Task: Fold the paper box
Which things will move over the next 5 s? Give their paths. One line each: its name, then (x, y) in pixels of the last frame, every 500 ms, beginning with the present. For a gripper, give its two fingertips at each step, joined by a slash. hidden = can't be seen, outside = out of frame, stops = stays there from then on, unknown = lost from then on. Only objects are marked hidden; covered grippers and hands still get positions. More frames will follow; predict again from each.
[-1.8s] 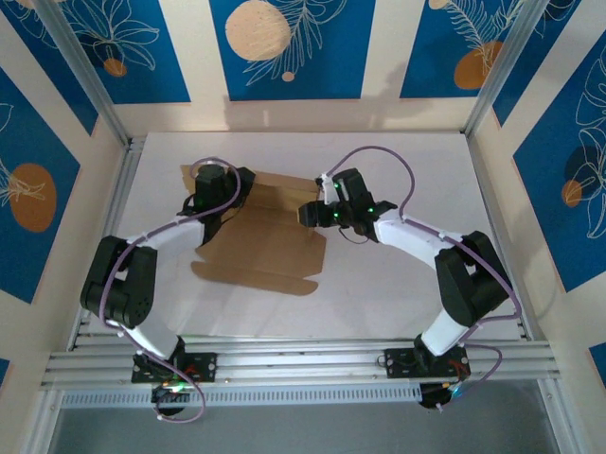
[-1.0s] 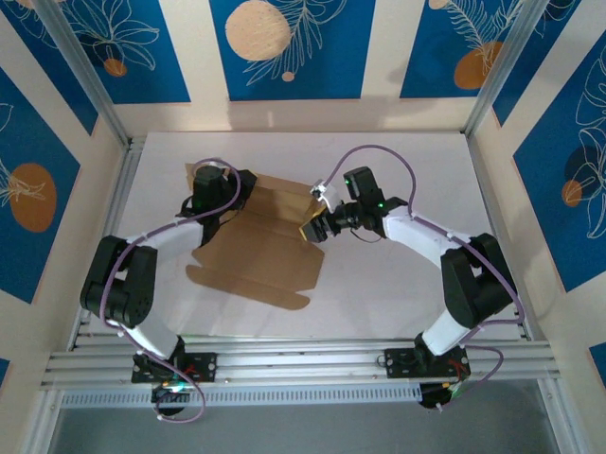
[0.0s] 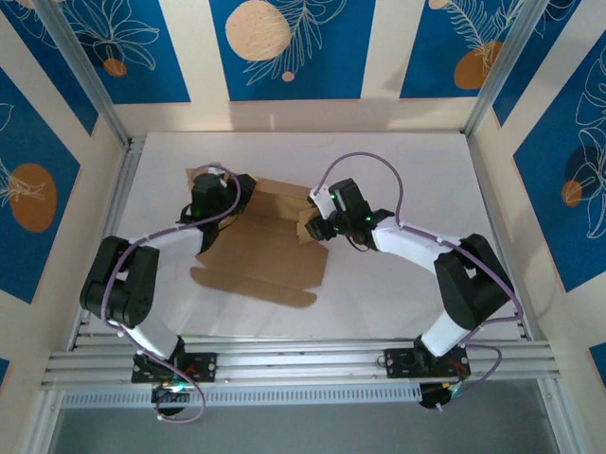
brown cardboard box: (260, 236) (262, 230) (270, 228) (281, 228) (296, 238) (312, 251) (299, 243) (298, 243) (296, 243) (294, 243) (290, 245)
robot's left gripper: (257, 180)/(257, 180) (257, 180)/(257, 179) (255, 179)/(255, 179) (265, 195)/(269, 185) (251, 128)/(264, 124) (290, 182)/(302, 180) (301, 180)/(312, 179) (306, 182)/(314, 182) stops
robot's right gripper: (310, 224)/(323, 213) (313, 218)/(331, 207) (314, 206)/(323, 202) (329, 191)/(333, 190) (330, 185)/(334, 182) (323, 188)/(326, 184) (320, 187)/(325, 182) (317, 191)/(325, 183) (316, 191)/(324, 186) (315, 197)/(327, 190) (317, 201)/(327, 195)

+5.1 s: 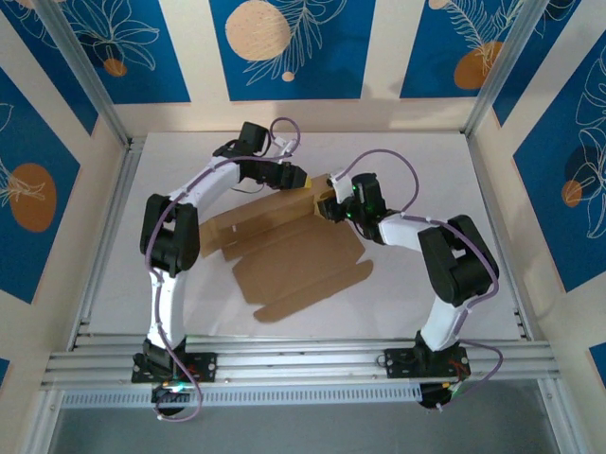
brown cardboard box: (289, 245) (290, 246) (290, 245) (290, 242) (293, 242) (295, 252) (294, 267) (291, 266) (290, 263) (296, 263) (303, 264)
robot's left gripper: (307, 186)/(312, 185) (308, 187)/(312, 187) (308, 187)/(311, 186) (308, 182)/(310, 181) (308, 180)/(310, 178) (311, 183)/(312, 178) (315, 183)/(317, 177) (320, 185)/(322, 181) (321, 181)/(321, 177) (318, 178)/(318, 175) (315, 179)/(315, 175)
robot's right gripper: (318, 203)/(328, 197) (317, 206)/(329, 199) (320, 201)/(326, 198) (323, 194)/(327, 193) (326, 192)/(329, 191) (327, 198)/(330, 197) (313, 210)/(315, 209) (310, 211)/(315, 207) (309, 203)/(314, 200) (310, 200)/(313, 198) (310, 199)/(317, 196)

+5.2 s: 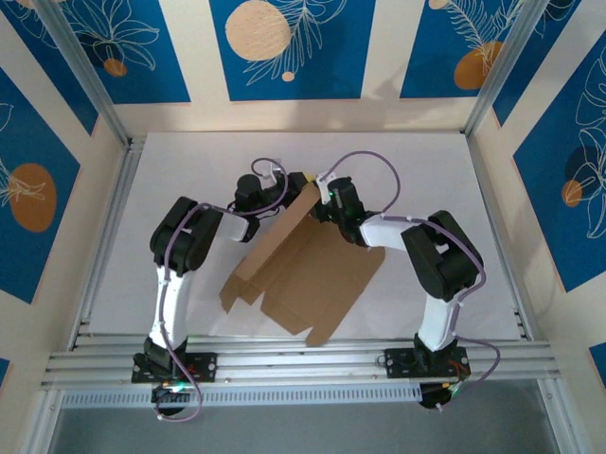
brown cardboard box: (306, 264) (299, 251) (292, 239) (284, 231) (281, 227) stops
robot's left gripper: (315, 183)/(315, 179) (307, 181)/(309, 175) (308, 188)/(312, 183) (308, 189)/(313, 185) (308, 183)/(313, 179) (279, 160)/(286, 159) (228, 180)/(240, 175) (221, 188)/(234, 182) (214, 173)/(228, 166) (224, 181)/(237, 174) (238, 183)/(247, 174)
robot's right gripper: (313, 200)/(324, 196) (321, 200)/(332, 196) (331, 191)/(334, 191) (320, 205)/(340, 198) (325, 203)/(344, 196) (359, 175)/(372, 175) (343, 170)/(344, 170) (319, 176)/(319, 176) (319, 182)/(319, 182) stops

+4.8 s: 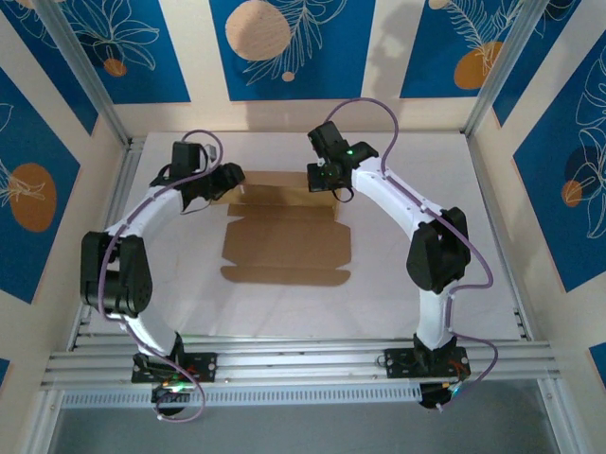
brown cardboard box: (283, 225) (283, 222) (281, 220) (295, 229) (310, 237) (310, 237) (310, 237) (319, 229) (328, 221) (324, 214) (323, 210)
robot's left gripper: (233, 185)/(244, 176) (249, 178)/(254, 171) (253, 172)/(254, 169) (268, 185)/(270, 181) (276, 192)/(279, 185) (265, 192)/(272, 182) (237, 192)/(248, 184) (232, 213)/(244, 206) (236, 209)/(247, 204) (259, 201)/(267, 196) (267, 189)/(271, 185)
robot's right gripper: (320, 182)/(320, 182) (319, 183)/(320, 183) (316, 183)/(324, 182) (341, 171)/(370, 176) (358, 180)/(388, 192) (334, 193)/(355, 216) (320, 194)/(326, 211) (330, 181)/(331, 183) (337, 173)/(337, 174) (340, 160)/(340, 161) (334, 161)/(334, 162)

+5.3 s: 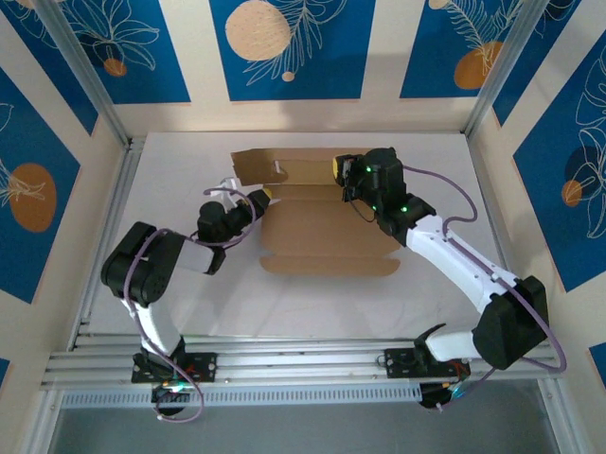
brown cardboard box: (324, 209) (317, 209) (316, 208) (318, 210) (320, 211) (327, 218) (339, 236) (341, 236) (342, 236) (340, 239) (338, 240)
robot's left gripper: (262, 196)/(269, 191) (259, 196)/(268, 191) (263, 192)/(270, 191) (268, 199)/(282, 201) (278, 202)/(292, 205) (276, 201)/(292, 204) (270, 206)/(286, 207) (223, 174)/(241, 173) (221, 217)/(234, 210) (258, 232)/(272, 226) (264, 213)/(276, 208)
robot's right gripper: (336, 160)/(336, 161) (331, 161)/(331, 162) (327, 159)/(327, 160) (319, 163)/(319, 164) (319, 161)/(319, 162) (337, 170)/(336, 171) (351, 190)/(351, 191) (353, 188)/(353, 189) (351, 188)/(351, 189) (346, 191)/(346, 192) (346, 193)/(346, 199)

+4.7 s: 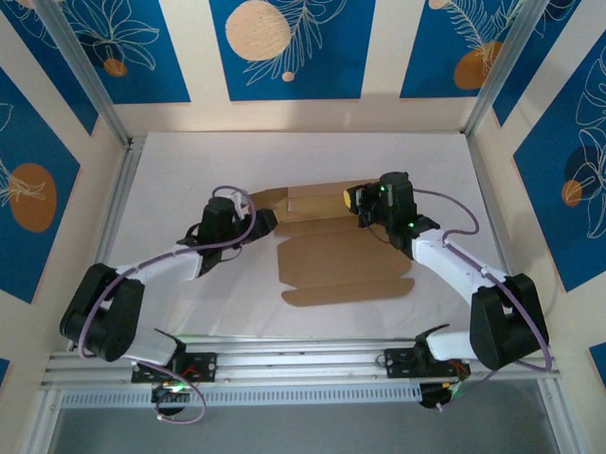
brown cardboard box: (339, 241) (338, 239) (334, 234) (330, 229) (330, 226) (330, 221) (332, 220) (331, 212) (327, 207) (323, 210) (326, 215)
robot's left gripper: (264, 224)/(277, 218) (263, 218)/(275, 213) (262, 218)/(274, 214) (259, 220)/(271, 216) (254, 219)/(266, 214) (248, 222)/(262, 215) (259, 213)/(271, 205) (261, 201)/(273, 193) (262, 192)/(275, 186) (265, 191)/(274, 187) (272, 196)/(283, 193)
robot's right gripper: (347, 192)/(347, 193) (343, 189)/(344, 199) (326, 181)/(326, 189) (318, 178)/(318, 185) (313, 178)/(313, 179) (322, 168)/(322, 169) (328, 166)/(328, 167) (329, 157)/(329, 158) (327, 149)/(327, 150) (323, 152)/(322, 153) (327, 160)/(327, 162)

